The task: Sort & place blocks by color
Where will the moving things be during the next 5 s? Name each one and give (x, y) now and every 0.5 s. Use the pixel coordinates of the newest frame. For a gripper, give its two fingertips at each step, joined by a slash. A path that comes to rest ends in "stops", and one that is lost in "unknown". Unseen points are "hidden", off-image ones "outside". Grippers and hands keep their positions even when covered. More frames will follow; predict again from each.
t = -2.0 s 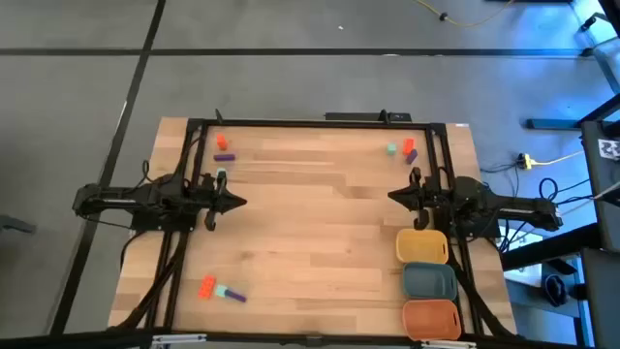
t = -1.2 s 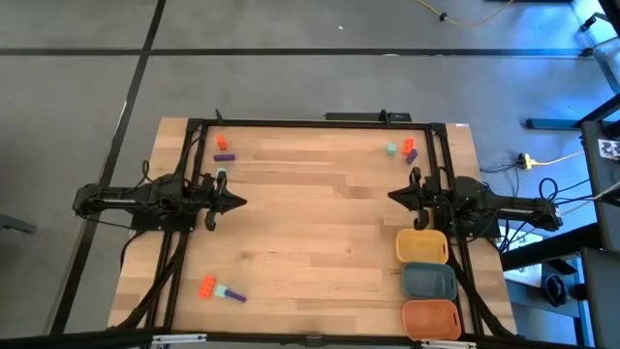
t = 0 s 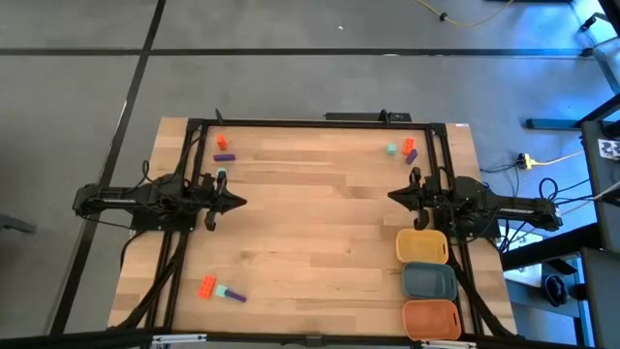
robot's left gripper: (247, 203)/(247, 203) (247, 203)/(247, 203) (247, 203)/(247, 203) (247, 203)/(247, 203) (247, 201)/(247, 201) (246, 177)/(246, 177) (259, 158)/(259, 158) (260, 160)/(260, 160) (260, 160)/(260, 160) (260, 160)/(260, 160) (259, 165)/(259, 165)
robot's right gripper: (388, 196)/(388, 195) (388, 196)/(388, 195) (388, 196)/(388, 195) (388, 196)/(388, 195) (388, 196)/(388, 195) (388, 196)/(388, 195) (388, 196)/(388, 195) (388, 196)/(388, 195) (394, 188)/(394, 187) (416, 156)/(415, 155) (390, 155)/(390, 154)

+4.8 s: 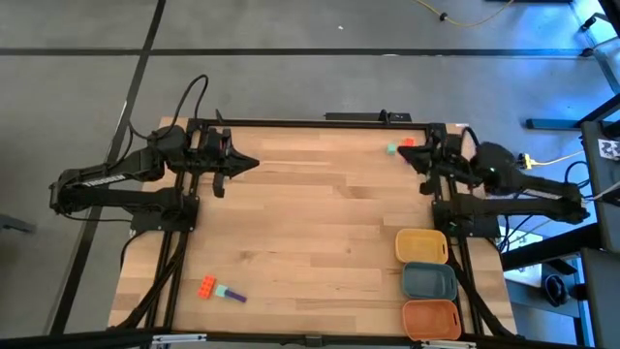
robot's left gripper: (259, 163)/(259, 163) (258, 170)/(258, 170) (258, 170)/(258, 170) (258, 167)/(258, 172) (258, 156)/(259, 170) (240, 136)/(250, 145) (213, 161)/(226, 164) (213, 171)/(225, 173) (215, 170)/(227, 171) stops
robot's right gripper: (395, 151)/(396, 150) (387, 161)/(387, 160) stops

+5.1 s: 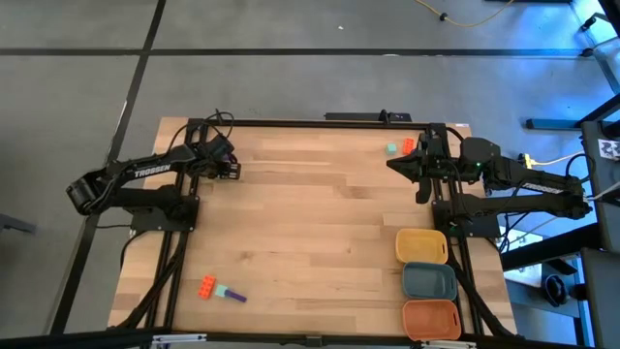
teal cube: (221, 173) hidden (283, 130) (292, 154) (298, 174) (297, 177) (297, 176) (297, 174) (297, 167) stops
robot's left gripper: (219, 171)/(225, 172) (238, 152)/(244, 153) (268, 109)/(272, 113) (292, 154)/(293, 162) (296, 175)/(296, 183) (297, 174)/(296, 181) (297, 173)/(296, 180) (297, 170)/(297, 176) (297, 163)/(297, 167) stops
robot's right gripper: (386, 164)/(386, 163) (386, 164)/(386, 163) (386, 163)/(387, 162) (388, 160)/(388, 159) (377, 170)/(377, 169) (372, 173)/(372, 172) (354, 171)/(354, 168) (322, 185)/(322, 160) (296, 183)/(297, 156) (292, 180)/(294, 156) (293, 176)/(296, 153)

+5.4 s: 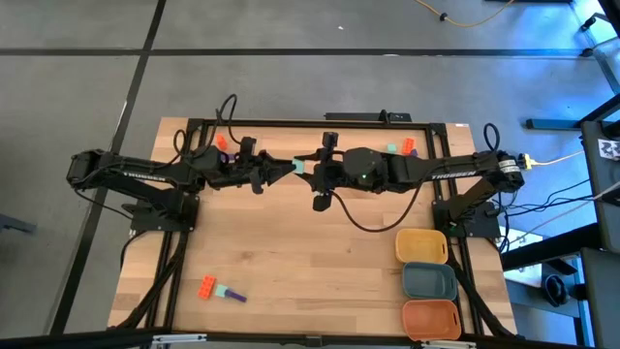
teal cube: (297, 167) (297, 168) (297, 168) (326, 162) (368, 162) (385, 174) hidden hidden hidden hidden hidden
robot's left gripper: (297, 163)/(297, 166) (297, 163)/(297, 167) (298, 165)/(297, 172) (275, 151)/(274, 164) (265, 148)/(267, 167) (265, 147)/(267, 165) (265, 146)/(267, 164) (265, 145)/(267, 164) (264, 142)/(267, 160) stops
robot's right gripper: (294, 170)/(295, 158) (294, 172)/(295, 161) (293, 173)/(294, 162) (320, 165)/(322, 153) (369, 168)/(373, 158) (384, 172)/(385, 162) (397, 254)/(396, 246) (422, 323)/(429, 316) (418, 326)/(427, 321) (417, 322)/(426, 319) (416, 321)/(425, 317)

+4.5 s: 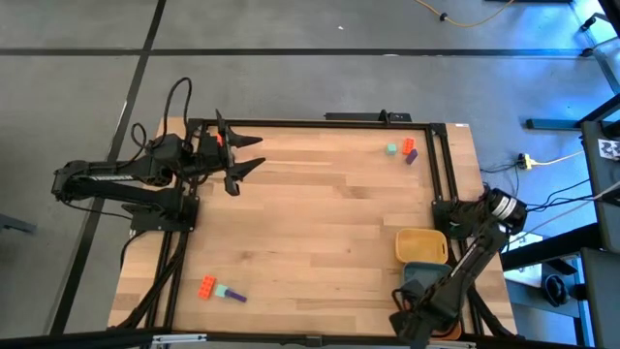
robot's left gripper: (263, 139)/(266, 158) (262, 138)/(266, 156) (262, 138)/(266, 156) (262, 137)/(266, 155) (262, 137)/(266, 155) (261, 136)/(266, 154) (261, 135)/(265, 153) (262, 139)/(265, 156) (264, 148)/(263, 163) (266, 148)/(265, 163) (269, 154)/(268, 170)
robot's right gripper: (417, 322)/(426, 319) (416, 321)/(425, 317) (415, 321)/(425, 317) (415, 321)/(426, 317) (411, 324)/(431, 315) (411, 326)/(432, 315) (422, 322)/(438, 311) (372, 287)/(379, 270) (317, 199)/(318, 177) (323, 170)/(322, 148) (337, 175)/(337, 155)

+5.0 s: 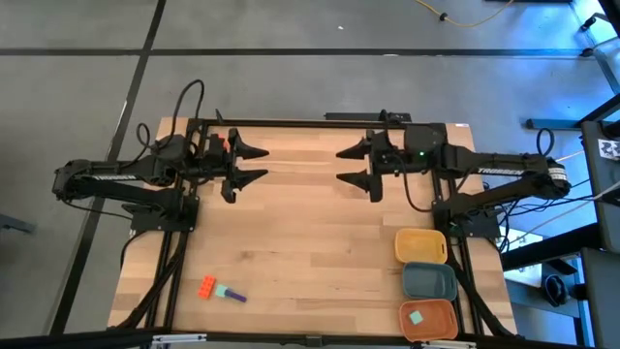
purple cylinder: hidden hidden hidden (412, 156) (412, 156) (412, 156) (412, 156) (412, 156) hidden (373, 171) (357, 167)
robot's right gripper: (337, 175)/(337, 155) (337, 177)/(337, 154) (337, 177)/(337, 154) (381, 125)/(401, 117) (404, 151)/(423, 147) (402, 155)/(421, 154) (406, 156)/(417, 155) (411, 155)/(414, 154) (414, 150)/(417, 149) (370, 173)/(372, 171) (336, 159)/(337, 156)

